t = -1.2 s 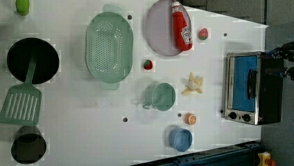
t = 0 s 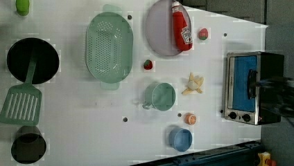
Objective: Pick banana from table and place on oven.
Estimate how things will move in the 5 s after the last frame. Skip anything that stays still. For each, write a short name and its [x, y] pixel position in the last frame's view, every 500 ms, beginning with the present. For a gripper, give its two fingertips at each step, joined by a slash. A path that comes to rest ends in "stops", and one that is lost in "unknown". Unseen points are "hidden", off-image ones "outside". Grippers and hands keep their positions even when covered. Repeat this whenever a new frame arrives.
peeled toy banana: [193, 84] [193, 84] [193, 84] [194, 83] [194, 82] [221, 82] [273, 71] [293, 75] [293, 81] [287, 84] [281, 87]
black robot gripper: [250, 84]/[260, 105] [210, 82]/[221, 99] [196, 80]/[205, 96] [190, 80]/[197, 92] [186, 84]/[190, 89] [210, 85]/[215, 92] [264, 74]/[268, 82] [289, 75]/[293, 83] [289, 83]/[293, 90] [287, 84]/[292, 94] [284, 84]/[290, 98]

